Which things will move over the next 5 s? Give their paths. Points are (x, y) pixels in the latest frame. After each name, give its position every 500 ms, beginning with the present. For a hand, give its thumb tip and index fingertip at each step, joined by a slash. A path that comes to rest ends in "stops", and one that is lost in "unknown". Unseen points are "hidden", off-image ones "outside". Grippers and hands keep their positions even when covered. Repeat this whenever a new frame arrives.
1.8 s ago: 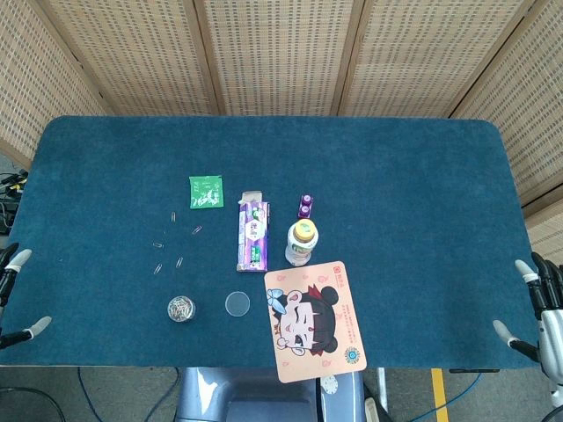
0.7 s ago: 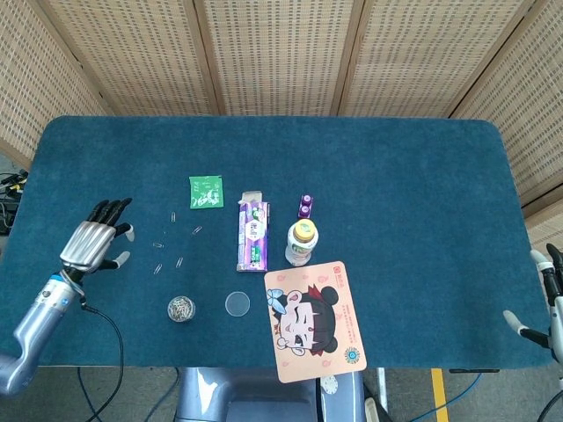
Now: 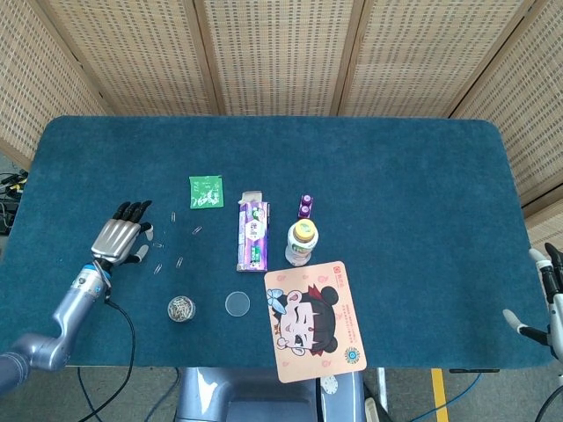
silver paper clip: (158, 245) (158, 245) (158, 245) (159, 246) (165, 251) (173, 291) (176, 305) stops
left robot hand: (146, 247)/(150, 238) (150, 248)/(153, 240) (157, 249)/(159, 243) (157, 248)/(158, 244) (164, 251)/(165, 248) (170, 292)/(172, 288) (170, 308)/(172, 303) (159, 306)/(176, 273) (142, 278)/(154, 269) (149, 272)/(157, 273) (149, 272)/(157, 273)

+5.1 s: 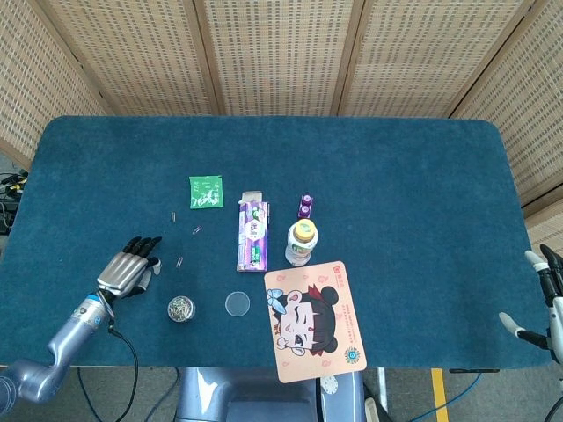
silver paper clip: (154, 268) (150, 265) (150, 265) (150, 265) (150, 265) (150, 265) (151, 265) (152, 264) (156, 265) (169, 283) (175, 305)
left robot hand: (149, 272)/(157, 273) (136, 260)/(143, 261) (131, 267)/(135, 254) (140, 268)/(142, 257) (146, 269)/(147, 259) (149, 268)/(150, 260) (150, 267)/(151, 262) (150, 266)/(151, 262) (154, 267)/(155, 263) (166, 284)/(167, 280) (170, 308)/(172, 303)

